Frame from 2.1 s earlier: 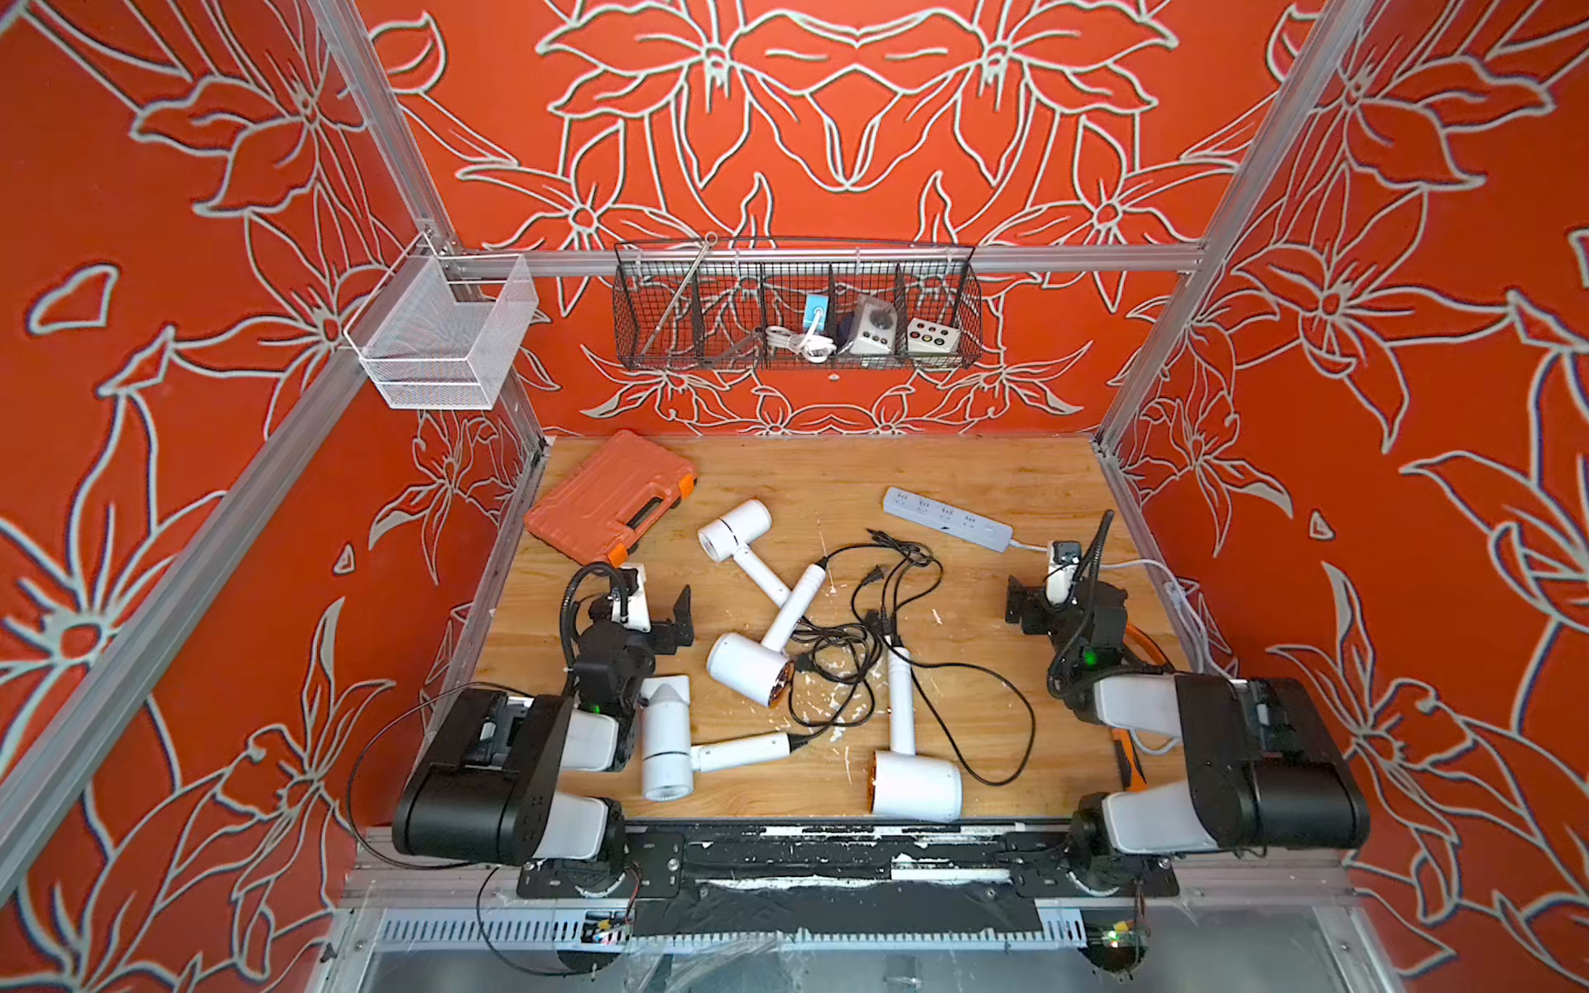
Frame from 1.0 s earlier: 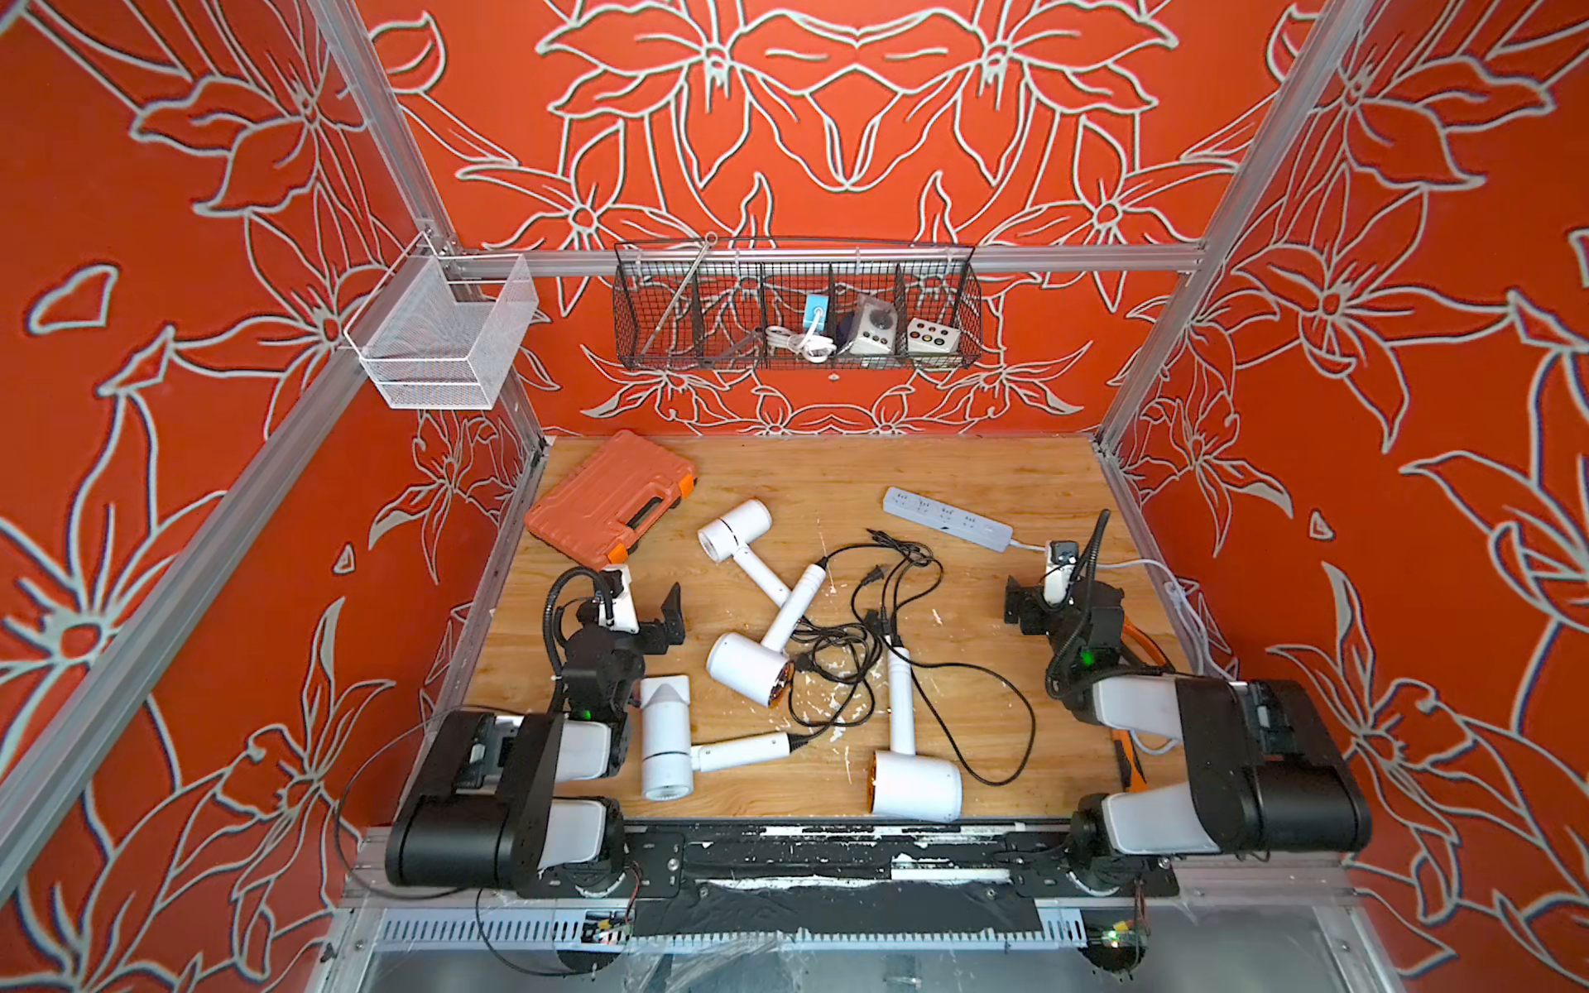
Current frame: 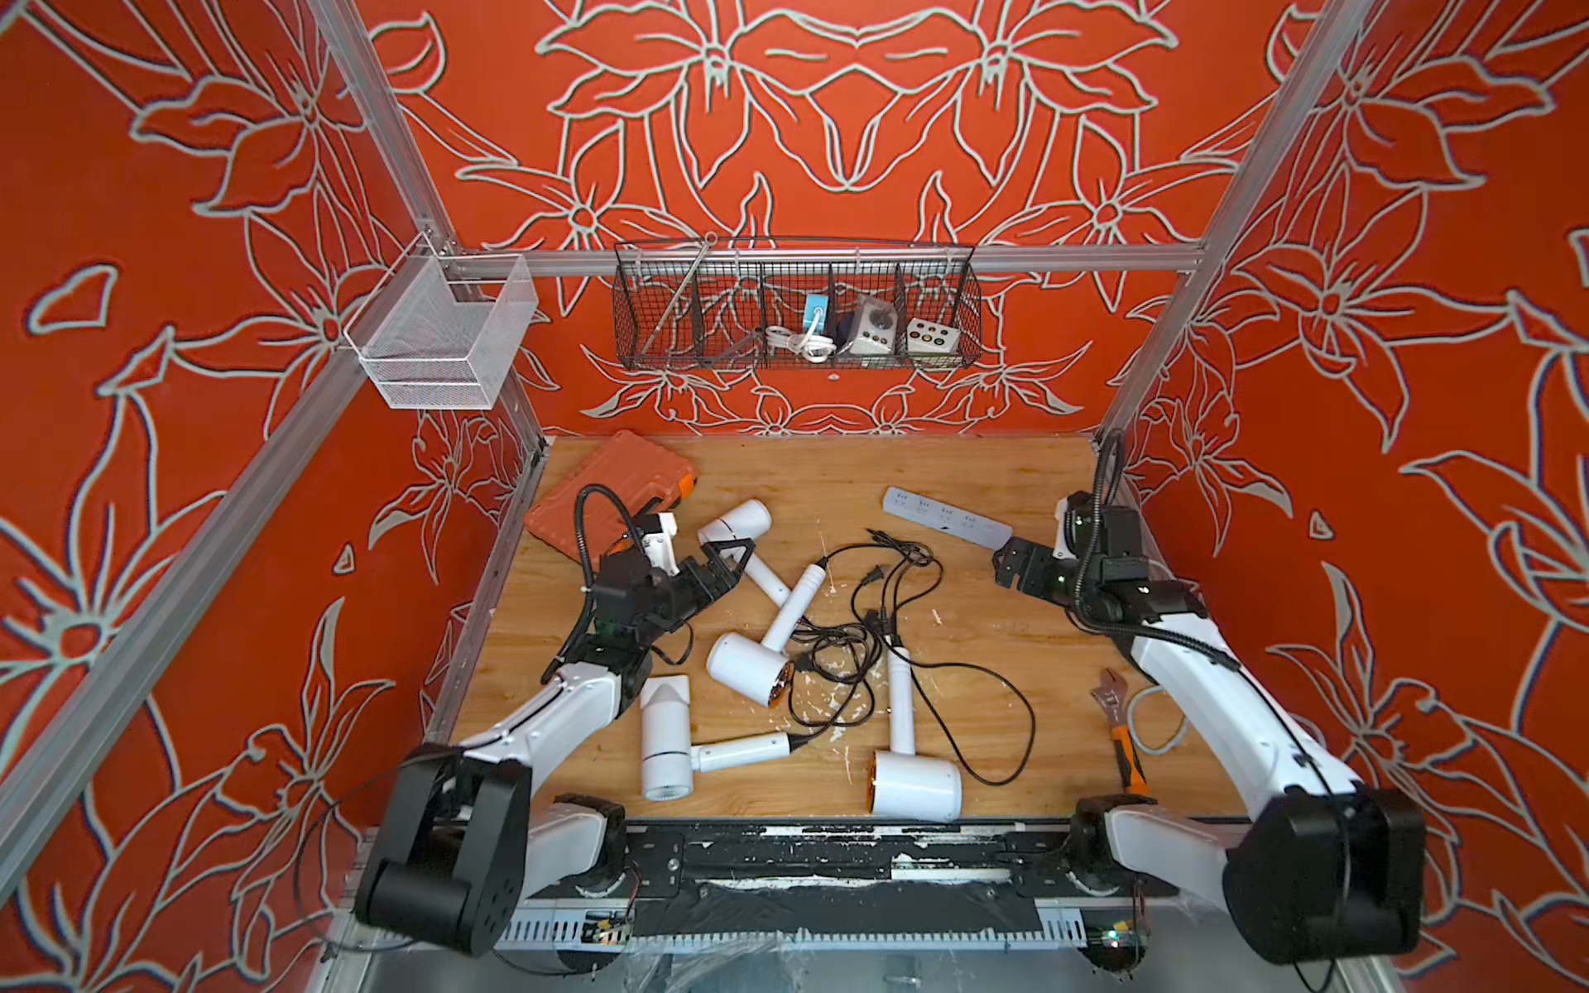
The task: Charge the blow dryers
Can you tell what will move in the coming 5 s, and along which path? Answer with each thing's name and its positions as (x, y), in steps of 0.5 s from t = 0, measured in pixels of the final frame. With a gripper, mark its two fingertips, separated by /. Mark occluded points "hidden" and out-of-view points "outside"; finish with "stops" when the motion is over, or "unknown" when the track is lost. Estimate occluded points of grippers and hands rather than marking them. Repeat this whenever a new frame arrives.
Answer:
white power strip: (946, 519) (946, 519) (946, 519) (946, 519) (946, 519) (946, 522) (947, 532) (949, 546) stops
left gripper: (730, 549)/(752, 546) (765, 494)/(802, 503) (785, 495)/(819, 512) stops
right gripper: (993, 559)/(1016, 539) (958, 561)/(972, 531) (936, 478)/(948, 451) (921, 473)/(931, 446) (910, 481)/(919, 451) (908, 496)/(917, 466) (914, 512)/(923, 481) (923, 529)/(930, 497) (922, 533)/(930, 501) (891, 551)/(901, 522) (872, 597)/(881, 569)

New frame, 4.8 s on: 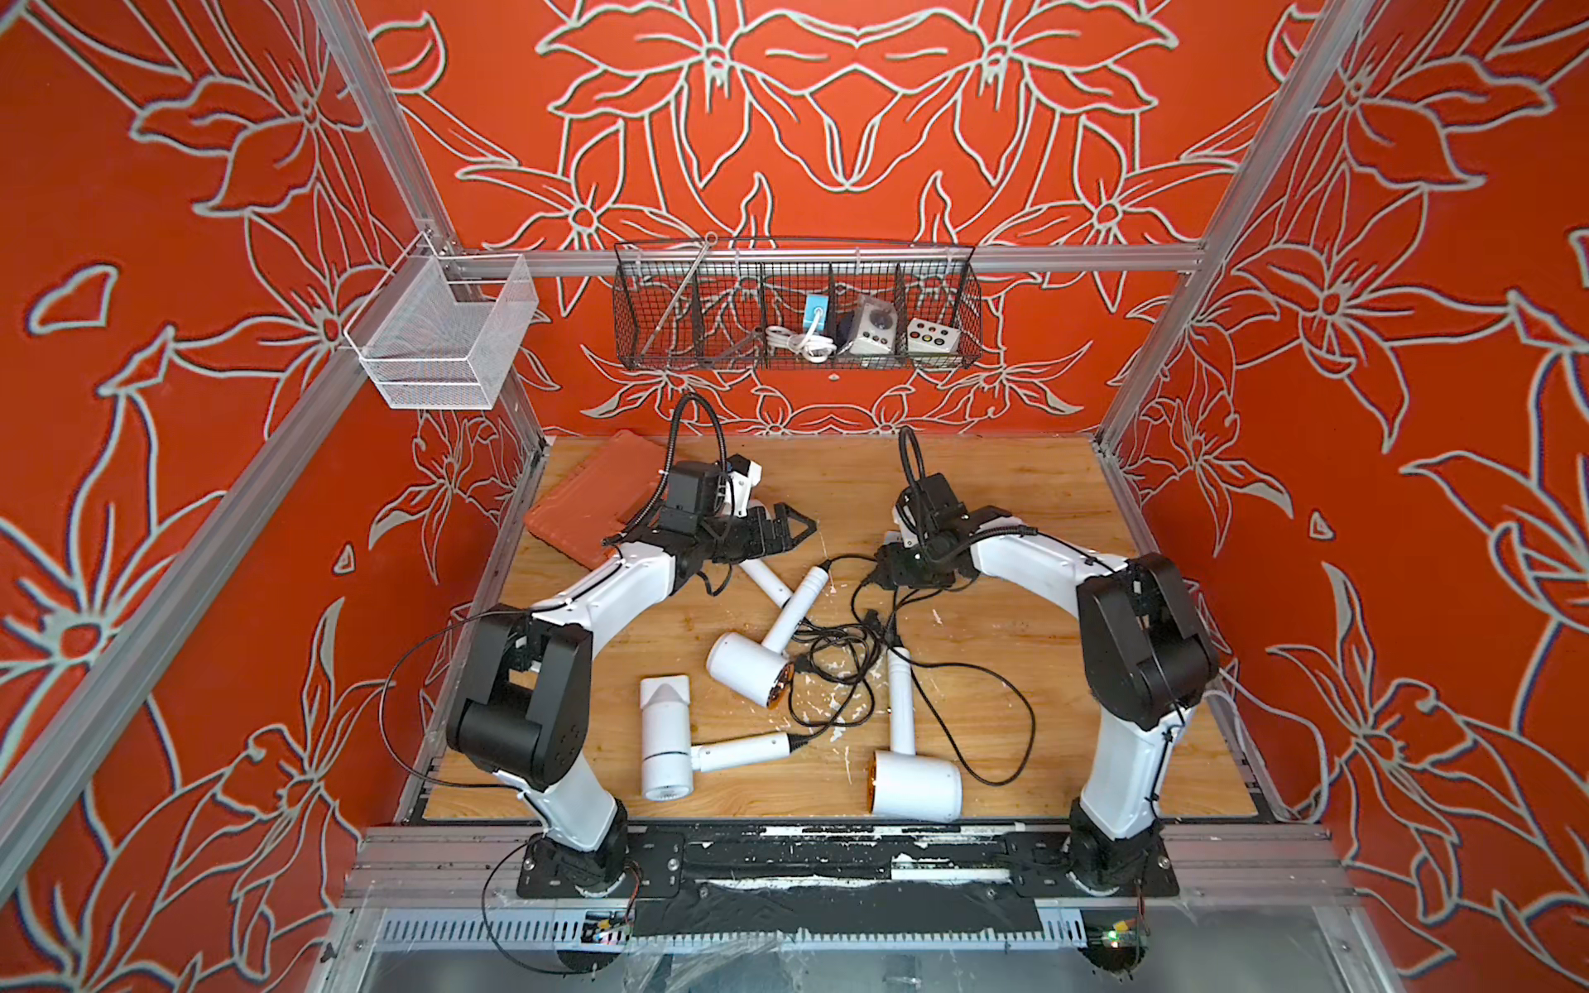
white blow dryer: (911, 757) (915, 788) stops
black dryer plug: (874, 621) (874, 625) (874, 628) (874, 628) (874, 628) (876, 628) (879, 626) (890, 603) (911, 581) (938, 571) (948, 568)
left gripper: (782, 504)/(817, 524) (782, 504)/(817, 526) (782, 504)/(817, 526) (782, 504)/(817, 526) (782, 504)/(817, 526) (782, 504)/(817, 526) (782, 504)/(817, 526) (831, 544)/(847, 569) (881, 601)/(874, 631) (891, 618)/(876, 650) (911, 616)/(894, 653)
right gripper: (874, 581)/(884, 554) (870, 620)/(878, 593) (855, 586)/(865, 557) (854, 594)/(862, 562) (869, 623)/(876, 593) (874, 636)/(881, 608) (874, 631)/(881, 618) (885, 608)/(890, 595) (906, 583)/(909, 571) (934, 573)/(936, 561) (944, 571)/(946, 559)

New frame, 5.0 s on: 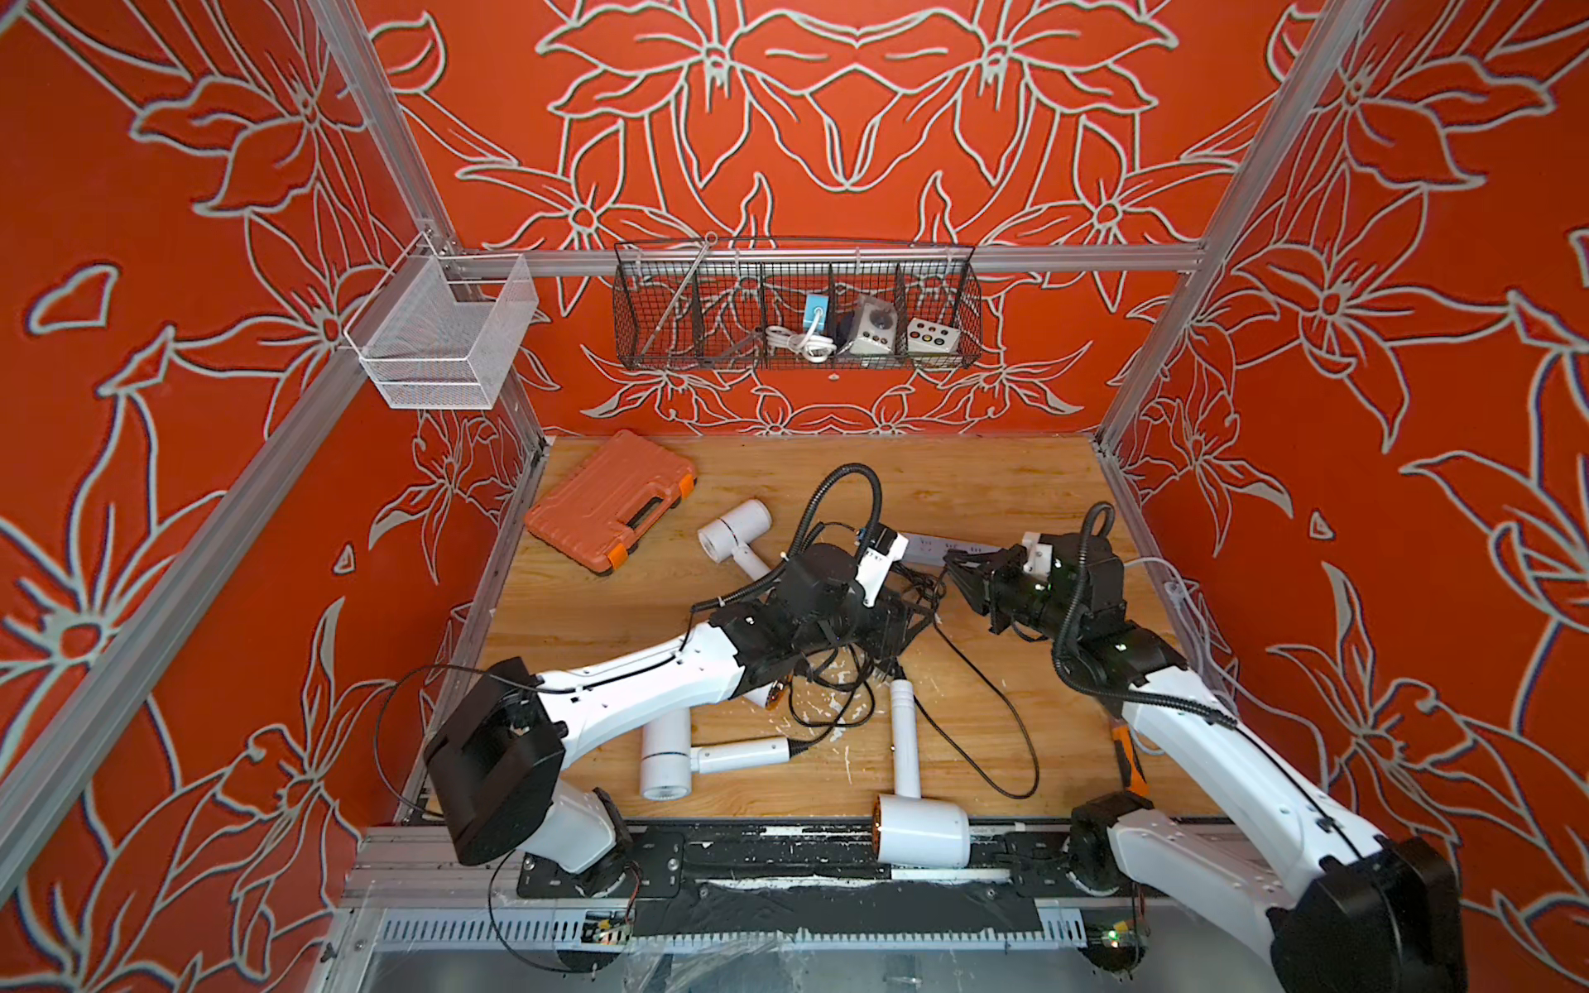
black dryer plug: (948, 568) (944, 571) (944, 573) (934, 575) (915, 588) (894, 591) stops
left gripper: (911, 616)/(894, 653) (945, 595)/(928, 627) (942, 589)/(924, 622) (931, 578)/(924, 597) (915, 582)/(910, 597) (894, 586)/(891, 598) stops
right gripper: (944, 571)/(946, 559) (941, 572)/(944, 559) (943, 575)/(946, 561) (979, 598)/(974, 565) (925, 637)/(947, 610) (915, 630)/(945, 603) (902, 619)/(931, 592) (889, 608)/(916, 581) (881, 598)/(908, 571) (877, 594)/(900, 571) (876, 593)/(893, 577)

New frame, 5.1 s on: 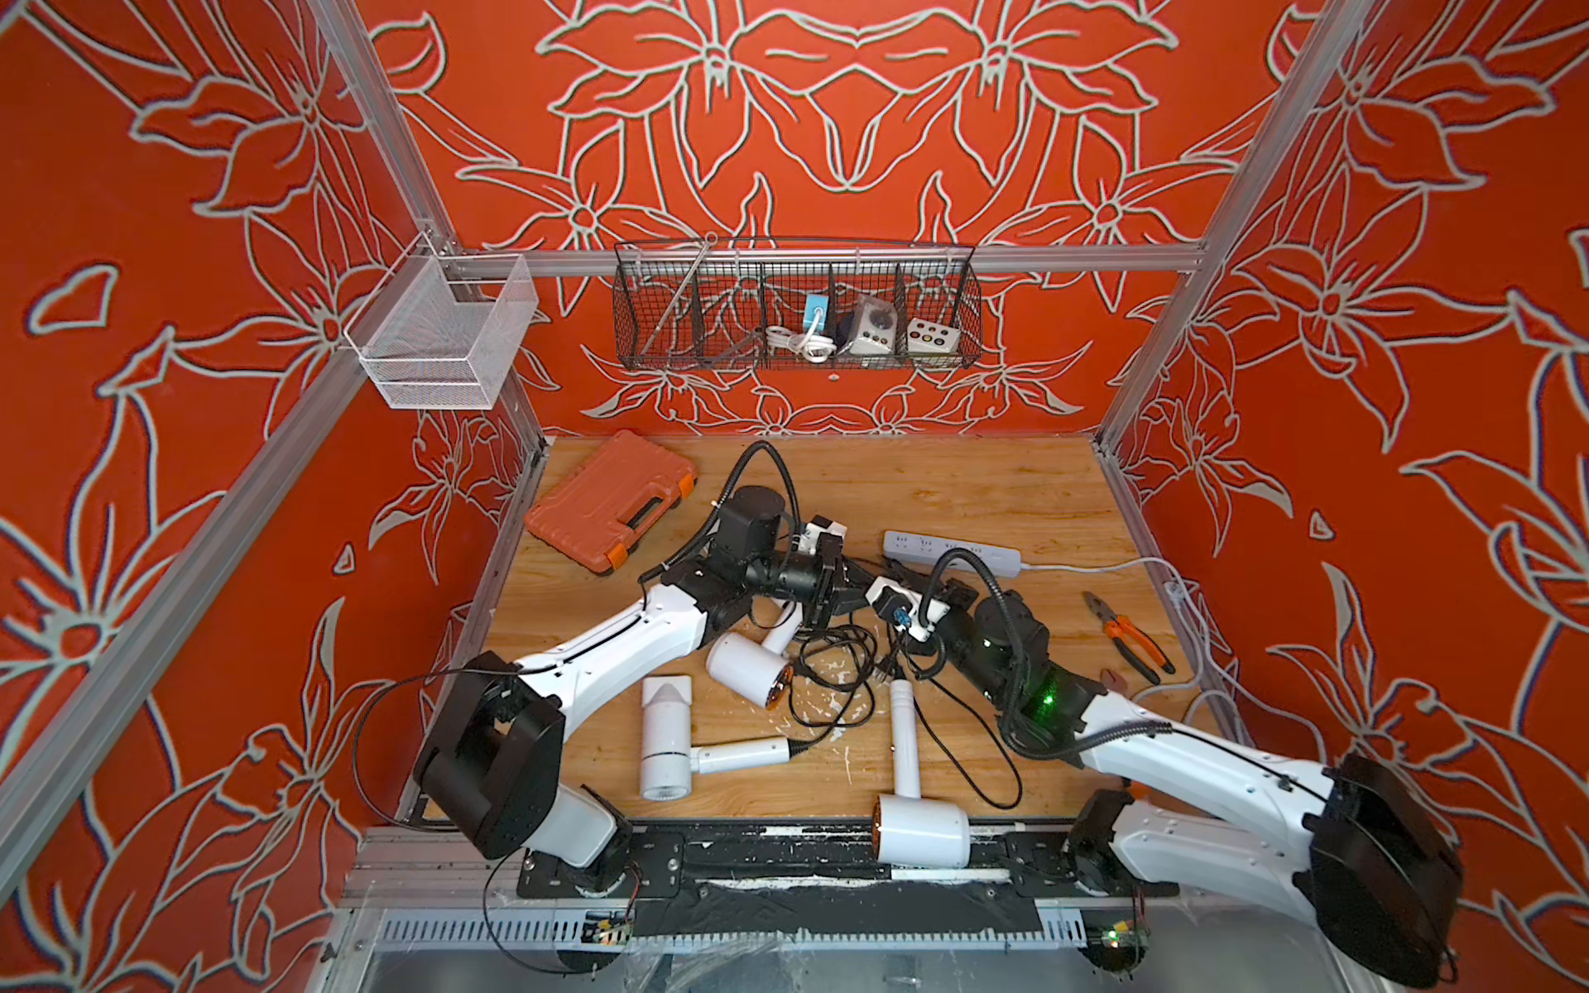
black dryer plug: (886, 588) (886, 588) (978, 571) (1019, 533) (1003, 549) (966, 531) stops
left gripper: (889, 583)/(886, 596) (889, 573)/(881, 603) (838, 527)/(824, 570) (805, 531)/(802, 568) (787, 504)/(822, 519) (782, 519)/(817, 531) (842, 509)/(874, 536) (892, 512)/(900, 541) (906, 526)/(896, 559) stops
right gripper: (876, 593)/(891, 578) (879, 591)/(891, 578) (973, 571)/(986, 561) (1014, 525)/(1026, 514) (998, 546)/(1010, 534) (961, 531)/(973, 521) (958, 536)/(971, 526) stops

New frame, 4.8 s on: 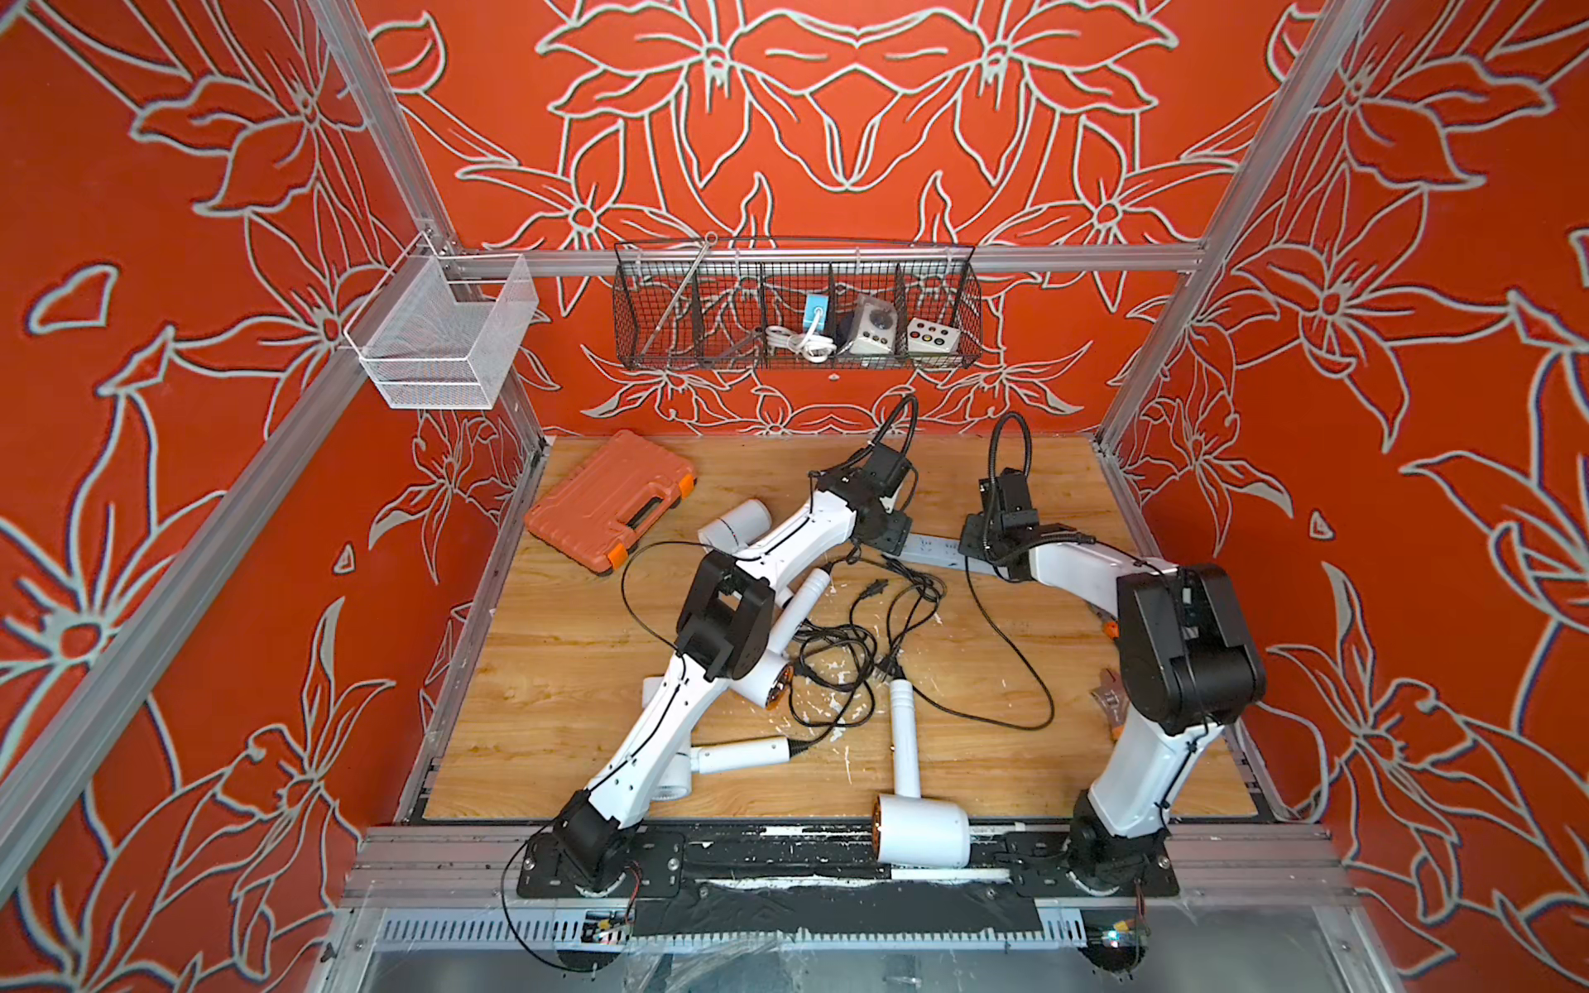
black dryer plug: (966, 544) (964, 544) (963, 544) (963, 544) (963, 545) (963, 549) (962, 548) (961, 547) (961, 552) (961, 562) (958, 575)
right gripper: (958, 546)/(971, 536) (956, 546)/(969, 536) (956, 546)/(968, 536) (956, 546)/(968, 536) (956, 547)/(968, 537) (956, 551)/(968, 541) (955, 550)/(967, 540) (954, 549)/(966, 539) (953, 555)/(966, 545) (953, 565)/(966, 555) (951, 578)/(963, 568)

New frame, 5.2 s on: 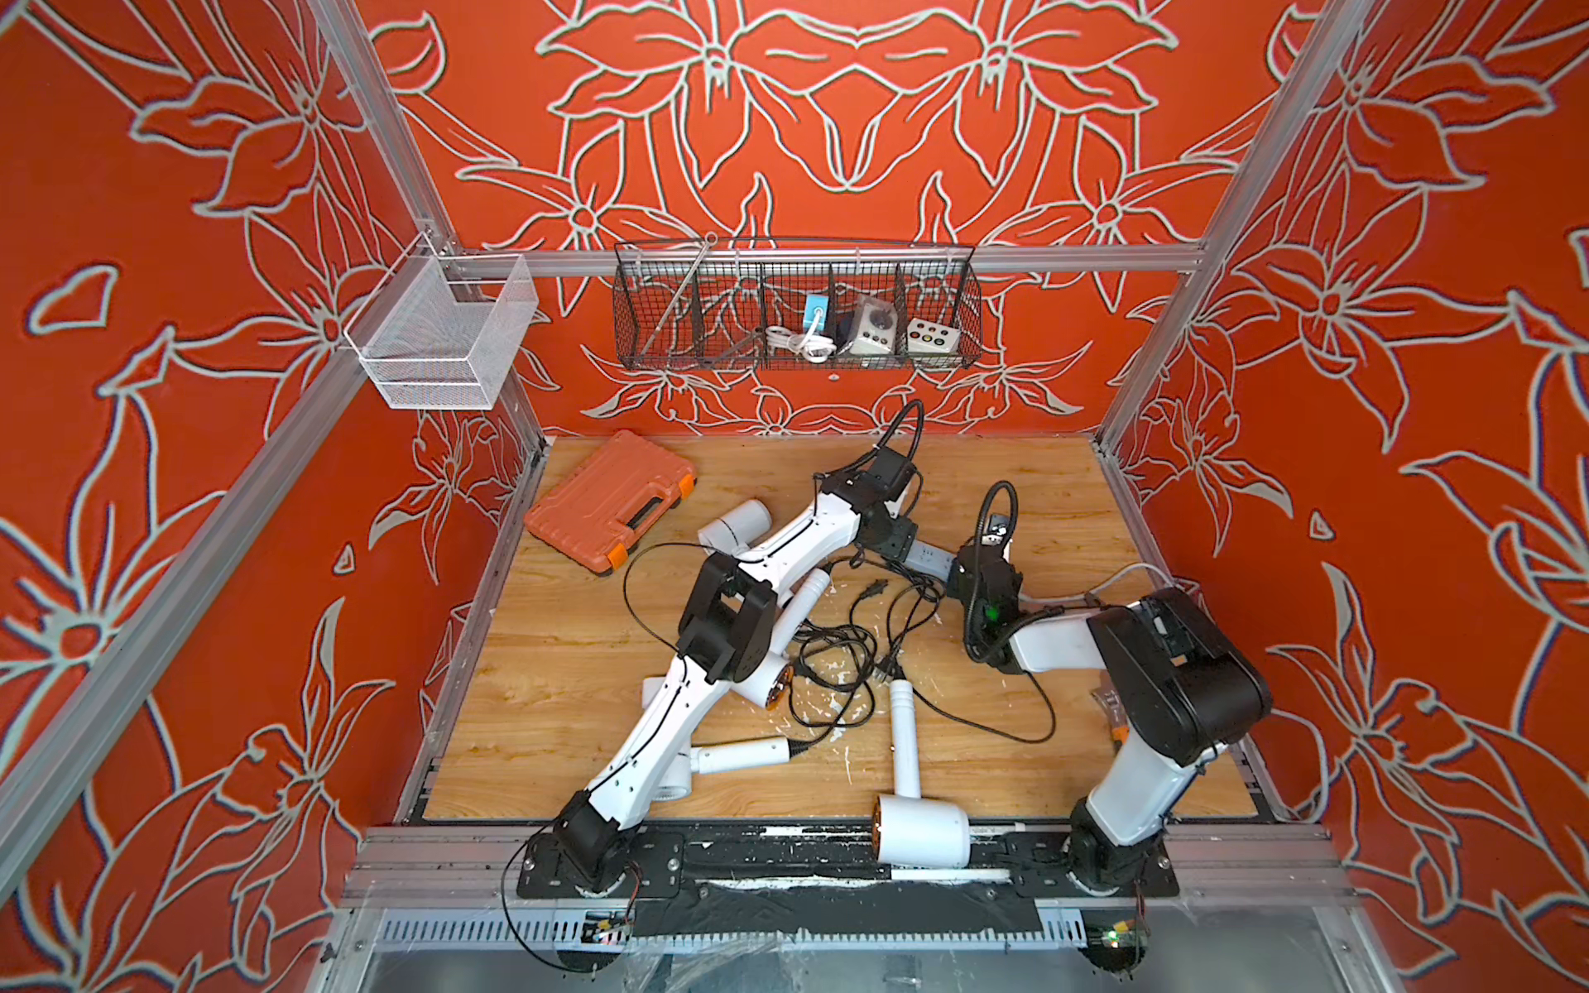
black dryer plug: (956, 581) (953, 580) (949, 574) (937, 564) hidden hidden hidden (944, 551) (947, 542) (963, 530) (959, 531)
left gripper: (914, 531)/(899, 564) (915, 532)/(900, 564) (923, 536)/(908, 568) (924, 536)/(909, 568) (919, 536)/(904, 566) (915, 535)/(900, 564) (908, 529)/(894, 559) (899, 523)/(888, 555) (887, 520)/(877, 552) (875, 512)/(865, 544) (856, 538)/(846, 571)
right gripper: (948, 583)/(961, 573) (945, 583)/(957, 572) (941, 576)/(951, 564) (929, 564)/(939, 552) (912, 561)/(925, 549) (905, 559)/(918, 547) (908, 554)/(921, 542) (922, 546)/(935, 535) (935, 544)/(948, 534) (958, 558)/(969, 536) (925, 600)/(930, 568)

